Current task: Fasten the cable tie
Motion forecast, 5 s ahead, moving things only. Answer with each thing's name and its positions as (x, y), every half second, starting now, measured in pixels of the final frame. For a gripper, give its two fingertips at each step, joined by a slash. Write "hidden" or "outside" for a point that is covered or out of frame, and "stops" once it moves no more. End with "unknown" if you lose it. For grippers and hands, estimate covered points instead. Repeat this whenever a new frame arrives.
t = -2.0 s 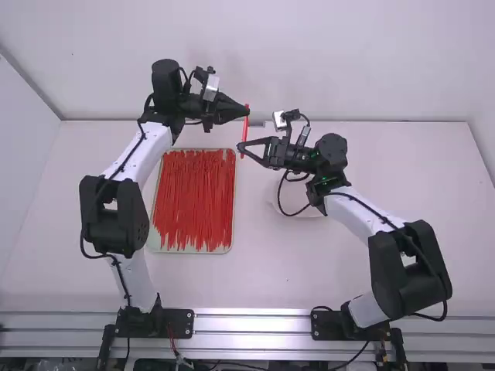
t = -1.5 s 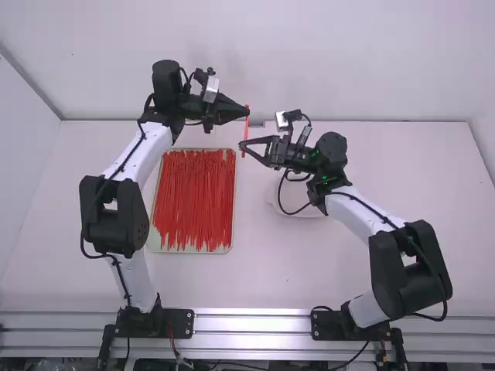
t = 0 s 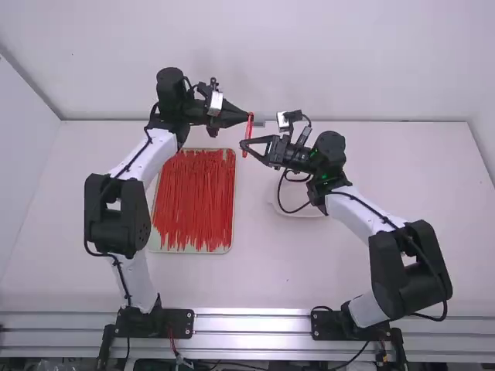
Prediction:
red cable tie: (248, 134) (247, 134) (248, 134) (248, 133) (248, 135) (249, 135) (250, 133) (254, 132) (256, 131) stops
robot's right gripper: (242, 143)/(242, 143) (242, 143)/(242, 143) (242, 143)/(242, 143) (242, 143)/(242, 143) (242, 143)/(242, 143) (243, 142)/(243, 142) (246, 139)/(246, 139) (250, 135)/(250, 135) (254, 131)/(254, 131) stops

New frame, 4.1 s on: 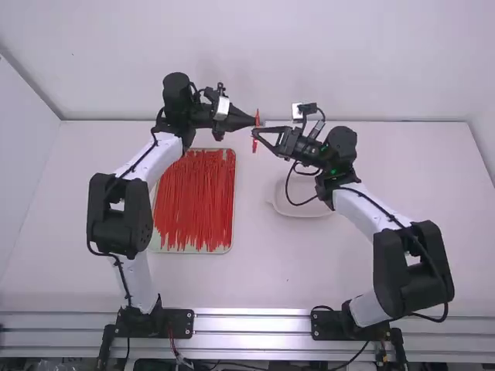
red cable tie: (256, 131) (257, 130) (258, 130) (260, 130) (261, 131) (256, 129) (249, 127) (258, 133) (264, 138) stops
robot's left gripper: (259, 122)/(259, 122) (259, 121)/(259, 121) (260, 121)/(260, 121) (261, 124)/(261, 124) (263, 124)/(263, 124) (263, 125)/(263, 125) (252, 123)/(252, 123) (263, 130)/(263, 130) (268, 134)/(268, 134) stops
robot's right gripper: (255, 131)/(255, 131) (255, 131)/(255, 131) (257, 129)/(257, 129) (259, 127)/(259, 127) (260, 126)/(260, 126) (262, 125)/(262, 125) (265, 119)/(268, 122) (266, 117)/(269, 120) stops

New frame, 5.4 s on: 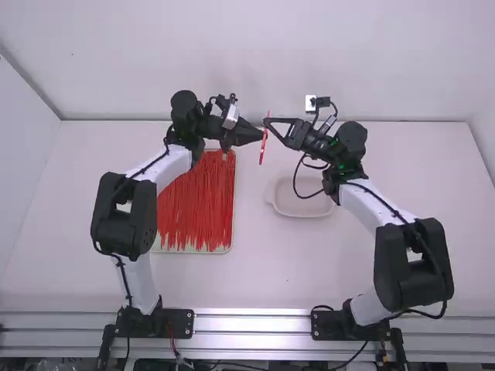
red cable tie: (265, 140) (268, 138) (273, 136) (267, 129) (259, 120) (248, 110) (242, 109) (254, 108) (259, 107) (256, 103) (256, 100)
robot's left gripper: (267, 137)/(267, 137) (267, 146)/(267, 146) (266, 149)/(266, 149) (266, 150)/(266, 150) (264, 154)/(264, 154) (240, 138)/(240, 138) (237, 133)/(237, 133) (244, 128)/(244, 128) (252, 132)/(252, 132) stops
robot's right gripper: (267, 119)/(267, 119) (279, 112)/(279, 112) (291, 107)/(291, 107) (293, 98)/(293, 98) (304, 85)/(304, 85) (299, 91)/(300, 92) (266, 111)/(269, 110) (249, 117)/(253, 116) (247, 116)/(250, 115) (250, 115)/(252, 114) (251, 115)/(251, 115)

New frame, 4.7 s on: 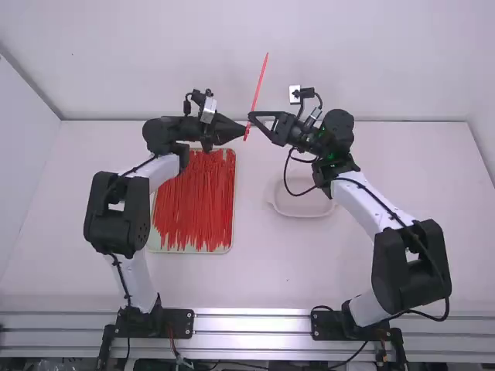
red cable tie: (255, 100) (257, 100) (268, 97) (284, 101) (290, 104) (290, 107) (293, 111) (293, 113) (293, 122) (293, 139) (294, 161)
robot's left gripper: (248, 130)/(248, 130) (249, 131)/(249, 131) (250, 112)/(247, 140) (239, 107)/(238, 116) (226, 120)/(228, 114) (209, 143)/(219, 128) (207, 155)/(220, 142) stops
robot's right gripper: (251, 114)/(251, 114) (253, 115)/(253, 115) (263, 114)/(263, 114) (284, 114)/(284, 114) (284, 119)/(284, 119) (284, 124)/(284, 124) (288, 125)/(288, 125) (288, 126)/(288, 126) (288, 135)/(288, 135) (290, 152)/(290, 152) (293, 170)/(293, 170)

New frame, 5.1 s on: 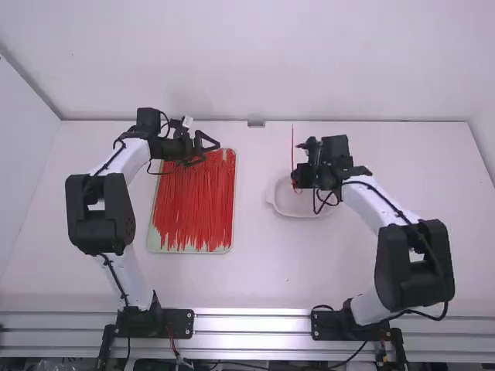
red cable tie: (294, 165) (309, 181) (304, 187) (305, 189) stops
robot's left gripper: (207, 157)/(220, 145) (207, 157)/(220, 145) (207, 156)/(220, 145) (207, 156)/(220, 145) (208, 153)/(220, 143) (205, 149)/(219, 142) (197, 139)/(215, 136) (186, 142)/(208, 140) (176, 150)/(202, 147) (176, 150)/(205, 150) (167, 140)/(194, 142)
robot's right gripper: (293, 174)/(293, 174) (306, 189)/(306, 189) (304, 190)/(310, 190) (295, 188)/(320, 192) (292, 170)/(318, 172) (289, 156)/(316, 156) (290, 151)/(318, 151) (293, 155)/(322, 155) (289, 169)/(319, 167) (291, 170)/(322, 169) (319, 158)/(347, 157)

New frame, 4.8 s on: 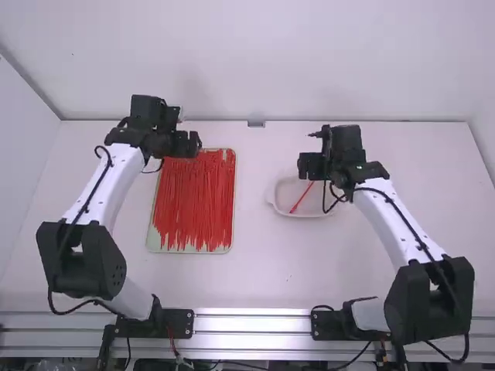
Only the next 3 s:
robot's left gripper: (173, 144)/(200, 145) (159, 140)/(182, 141) (152, 140)/(166, 141) (158, 176)/(158, 176) (160, 203)/(160, 203) (164, 218)/(164, 218) (160, 212)/(160, 212)
robot's right gripper: (300, 163)/(329, 161) (342, 159)/(366, 159) (350, 179)/(362, 179) (351, 210)/(351, 210) (349, 220)/(349, 220) (353, 214)/(353, 214) (356, 212)/(356, 212)

